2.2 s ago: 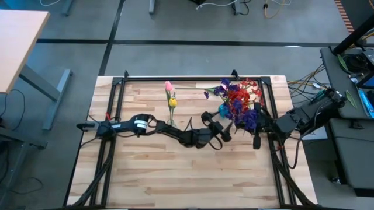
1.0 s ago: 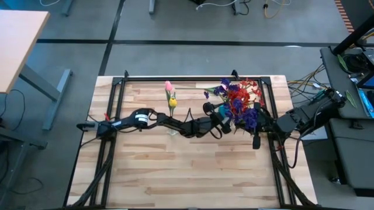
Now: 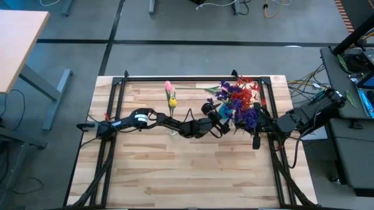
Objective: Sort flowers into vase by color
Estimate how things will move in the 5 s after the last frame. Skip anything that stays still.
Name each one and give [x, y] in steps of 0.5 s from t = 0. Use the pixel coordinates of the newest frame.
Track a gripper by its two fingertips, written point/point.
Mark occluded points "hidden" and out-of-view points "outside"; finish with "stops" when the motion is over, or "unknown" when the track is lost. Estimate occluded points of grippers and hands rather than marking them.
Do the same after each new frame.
purple flower bunch: [237, 107] [237, 107] [237, 107] [237, 107] [236, 107] [236, 103] [236, 100] [238, 96] [238, 94] [232, 95] [229, 96]
robot's right gripper: [235, 124]/[235, 124] [235, 124]/[235, 124] [235, 124]/[235, 124] [235, 124]/[235, 124] [233, 122]/[233, 122] [234, 116]/[234, 116] [232, 115]/[232, 114] [236, 103]/[236, 103] [234, 95]/[235, 95] [229, 97]/[229, 96] [228, 98]/[228, 98]

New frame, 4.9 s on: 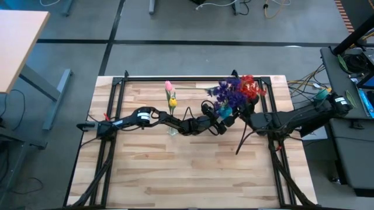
purple flower bunch: [229, 96] [229, 97] [230, 97] [229, 97] [222, 99] [223, 99] [226, 99] [228, 100] [227, 99] [228, 101] [227, 103]
robot's right gripper: [228, 98]/[228, 98] [227, 100]/[230, 98] [226, 101]/[230, 98] [228, 100]/[228, 99] [224, 104]/[224, 104] [224, 104]/[226, 103] [224, 105]/[229, 100] [227, 109]/[232, 103] [230, 112]/[233, 106] [233, 115]/[236, 108] [236, 116]/[239, 109]

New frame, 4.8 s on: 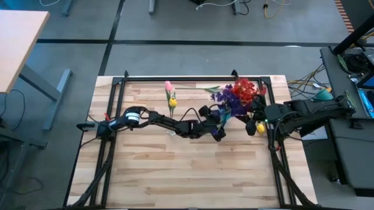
red flower bunch: [244, 92] [235, 88] stops
robot's left gripper: [219, 110]/[226, 120] [215, 108]/[223, 118] [214, 109]/[221, 119] [219, 112]/[226, 122] [219, 114]/[226, 125] [217, 119]/[223, 131] [213, 127]/[218, 139] [194, 130]/[202, 143] [170, 131]/[180, 146] [149, 135]/[160, 152] [142, 131]/[154, 148]
robot's right gripper: [236, 116]/[239, 109] [236, 117]/[239, 110] [236, 117]/[238, 110] [236, 117]/[238, 110] [236, 124]/[238, 117] [247, 135]/[250, 130] [254, 134]/[259, 130] [252, 137]/[258, 133] [251, 141]/[256, 138] [258, 144]/[261, 142] [254, 137]/[260, 133]

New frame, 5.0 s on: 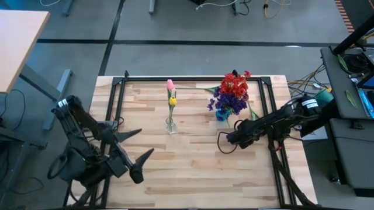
yellow tulip: [254, 115] [254, 115] [254, 115] [253, 116] [250, 121] [243, 134] [231, 148] [225, 152] [224, 152] [225, 153] [222, 154]
robot's left gripper: [142, 131]/[154, 148] [135, 119]/[147, 137] [135, 119]/[146, 136] [135, 118]/[146, 136] [134, 118]/[146, 136] [134, 118]/[146, 136] [134, 118]/[146, 136] [136, 128]/[147, 146] [157, 158]/[159, 176] [160, 160]/[162, 178] [163, 163]/[165, 180]
robot's right gripper: [254, 137]/[260, 133] [254, 127]/[261, 122] [256, 127]/[263, 123] [257, 129]/[262, 126] [254, 135]/[256, 133] [250, 147]/[254, 145] [219, 163]/[223, 161] [229, 162]/[229, 155] [224, 151]/[222, 145] [225, 152]/[221, 146] [224, 153]/[223, 151]

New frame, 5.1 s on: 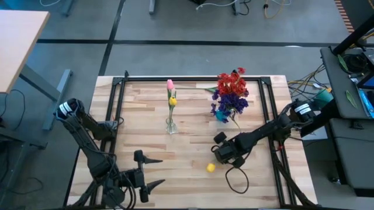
yellow tulip: [221, 154] [209, 160] [189, 132] [174, 123] [170, 118] [170, 122] [166, 118] [165, 120] [167, 128] stops
robot's left gripper: [163, 162]/[165, 179] [163, 157]/[166, 173] [159, 149]/[164, 164] [158, 148]/[164, 163] [158, 148]/[163, 164] [158, 148]/[163, 163] [158, 148]/[163, 163] [158, 149]/[164, 164] [157, 147]/[164, 163] [162, 141]/[167, 160] [172, 98]/[174, 117]
robot's right gripper: [224, 153]/[224, 152] [208, 160]/[208, 160] [182, 130]/[182, 130] [171, 113]/[171, 113] [170, 111]/[170, 111] [169, 117]/[169, 117] [167, 113]/[167, 113] [168, 117]/[172, 112] [178, 134]/[185, 122] [205, 157]/[207, 142] [228, 159]/[228, 146]

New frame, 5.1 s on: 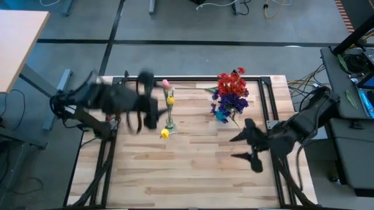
pink tulip: [203, 89] [203, 89] [203, 89] [203, 89] [203, 89] [203, 89] [203, 89] [204, 88] [204, 86] [202, 77] [199, 53]
robot's left gripper: [171, 88]/[172, 107] [169, 39]/[169, 55] [170, 59]/[169, 69] [173, 73]/[171, 81] [175, 76]/[176, 85] [176, 79]/[179, 87] [181, 85]/[183, 93] [182, 84]/[183, 91] [182, 88]/[182, 88] [180, 80]/[180, 80] [172, 63]/[172, 63]
robot's right gripper: [231, 155]/[230, 142] [235, 132]/[236, 120] [231, 137]/[232, 125] [227, 136]/[229, 124] [227, 135]/[230, 123] stops

